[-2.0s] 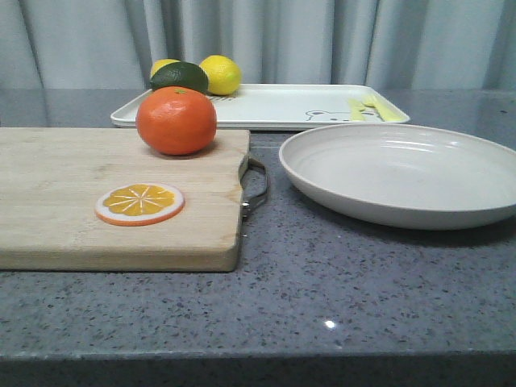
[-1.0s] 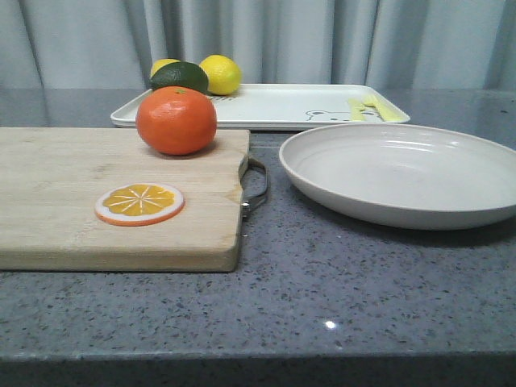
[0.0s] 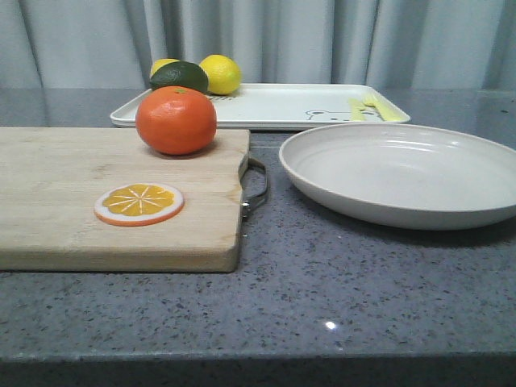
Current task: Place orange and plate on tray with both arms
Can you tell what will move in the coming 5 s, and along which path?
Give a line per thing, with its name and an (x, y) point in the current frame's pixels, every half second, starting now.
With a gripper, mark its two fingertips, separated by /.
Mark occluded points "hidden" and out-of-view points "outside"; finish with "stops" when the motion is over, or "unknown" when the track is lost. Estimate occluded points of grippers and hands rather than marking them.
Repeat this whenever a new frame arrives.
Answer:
whole orange: (177, 121) (177, 121) (177, 121) (177, 121) (177, 121) (177, 121) (177, 121) (177, 121) (177, 121) (192, 96) (301, 76)
robot's left gripper: outside outside outside outside outside (69, 21)/(125, 10) (155, 72)/(210, 63) (156, 107)/(211, 100) (159, 127)/(211, 121) (176, 110)/(222, 100) (283, 85)/(337, 73)

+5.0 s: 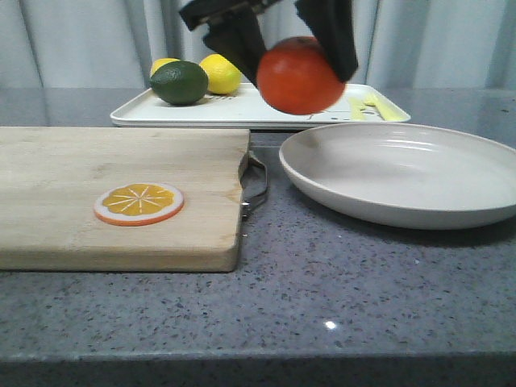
whole orange: (301, 76) (401, 141) (394, 147) (398, 149) stops
robot's left gripper: (283, 85)/(337, 73) (378, 145)/(439, 140) (373, 152)/(435, 149) (372, 144)/(443, 140) (377, 99)/(439, 94) (385, 6)/(387, 6) outside outside outside stops
robot's right gripper: outside outside outside outside outside outside outside outside outside outside (512, 125)/outside

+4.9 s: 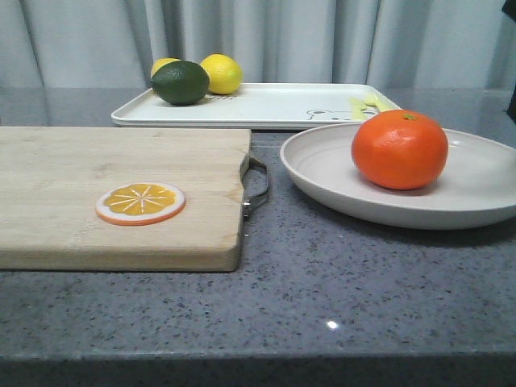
whole orange: (398, 150) (401, 152) (404, 155) (377, 104) (330, 37) (283, 54) (277, 75) (276, 76) (271, 81) (264, 89) (264, 89)
round white plate: (406, 175) (409, 178) (412, 182) (390, 130) (346, 60) (294, 69) (285, 88) (284, 87) (282, 91) (281, 100) (281, 100)
robot's right gripper: outside (505, 159)/outside (510, 165)/(514, 165) (510, 115)/(514, 116) (432, 49)/(436, 50) (363, 60)/(365, 61) (350, 84)/(352, 85) (348, 83)/(351, 83) (344, 79)/(355, 84) (359, 45)/(371, 48) outside

